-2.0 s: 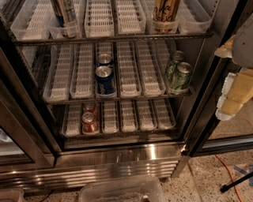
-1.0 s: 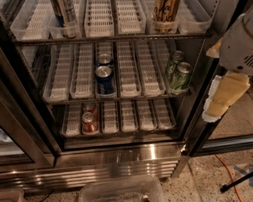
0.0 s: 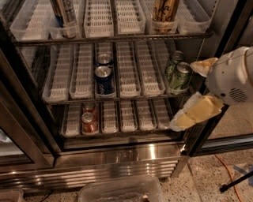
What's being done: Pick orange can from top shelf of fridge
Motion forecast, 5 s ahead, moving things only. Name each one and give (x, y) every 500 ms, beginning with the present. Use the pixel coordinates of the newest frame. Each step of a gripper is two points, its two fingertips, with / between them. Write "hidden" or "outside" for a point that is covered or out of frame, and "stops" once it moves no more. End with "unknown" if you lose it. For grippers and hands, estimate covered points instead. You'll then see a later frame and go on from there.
robot gripper: (172, 127)/(191, 65) (162, 130)/(188, 69) (156, 128)/(189, 73) (151, 125)/(190, 76) (147, 114)/(197, 75) (156, 93)/(214, 68) (160, 86)/(221, 66) (150, 83)/(213, 58) (144, 79)/(208, 49) (142, 71)/(204, 42) (140, 60)/(202, 34)

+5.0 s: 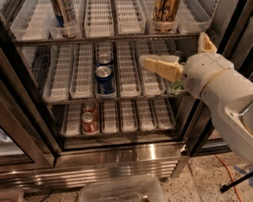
robot gripper: (140, 60)/(202, 34) (141, 57)/(203, 29) (141, 54)/(202, 25) (142, 47)/(202, 20) (151, 36)/(193, 18) (157, 31)/(185, 19) (151, 35)/(191, 18) (158, 29)/(182, 19) (158, 26)/(180, 17) (156, 23)/(180, 13) (155, 20)/(183, 8)

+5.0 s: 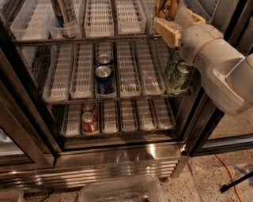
orange can: (166, 12) (166, 12) (166, 12) (166, 12) (165, 12) (164, 11) (163, 11) (163, 11) (163, 10) (163, 8) (163, 5)
robot gripper: (155, 20)/(183, 8) (154, 18)/(187, 4) (153, 17)/(188, 1) (149, 16)/(184, 0) (146, 14)/(180, 0) (146, 11)/(176, 0) (149, 9)/(173, 0) (149, 8)/(172, 0) (149, 8)/(172, 0) (149, 4)/(172, 0) (150, 0)/(174, 0)

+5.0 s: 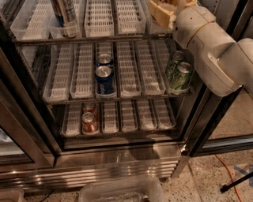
orange can: (163, 5) (164, 3) (165, 1) (166, 0) (162, 1) (156, 6) (151, 17) (154, 25) (151, 30) (143, 38) (134, 56)
robot gripper: (150, 0)/(174, 0) (151, 0)/(174, 0) (153, 0)/(176, 0) (154, 0)/(178, 0) (150, 0)/(173, 0) (143, 5)/(165, 0) (136, 21)/(158, 0) (139, 35)/(161, 13) (137, 42)/(157, 19) (130, 51)/(149, 27) (120, 68)/(139, 46)

